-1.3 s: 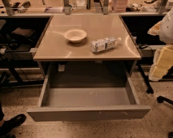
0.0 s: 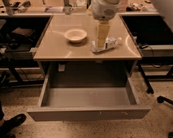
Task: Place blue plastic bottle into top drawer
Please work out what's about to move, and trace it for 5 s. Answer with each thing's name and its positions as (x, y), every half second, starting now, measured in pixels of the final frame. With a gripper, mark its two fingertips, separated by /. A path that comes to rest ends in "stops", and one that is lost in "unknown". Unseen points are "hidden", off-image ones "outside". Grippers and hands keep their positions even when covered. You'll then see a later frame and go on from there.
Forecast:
clear plastic bottle with blue label: (105, 45) (105, 45) (105, 45) (105, 45) (105, 45) (105, 45) (105, 45) (105, 45) (106, 46) (107, 45) (108, 40)
robot gripper: (99, 50)/(88, 17) (89, 47)/(79, 17) (93, 49)/(85, 25) (101, 53)/(96, 32) (106, 51)/(102, 32) (103, 54)/(99, 36) (101, 54)/(98, 39) (99, 52)/(98, 41) (100, 52)/(98, 42) (99, 51)/(99, 41) (98, 46)/(100, 34)

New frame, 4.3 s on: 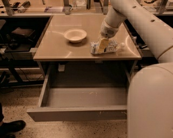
clear plastic bottle with blue label: (106, 47) (108, 42) (108, 43) (101, 57) (86, 79) (78, 95) (75, 101) (79, 97) (92, 87) (93, 86) (94, 85)
robot gripper: (100, 53)/(99, 43) (98, 48)/(99, 37) (95, 50)/(98, 38) (89, 64)/(92, 51) (75, 85)/(79, 74) (68, 101)/(72, 91) (65, 106)/(69, 96) (69, 102)/(73, 92) (82, 89)/(86, 81) (84, 88)/(88, 80) (85, 87)/(89, 78)

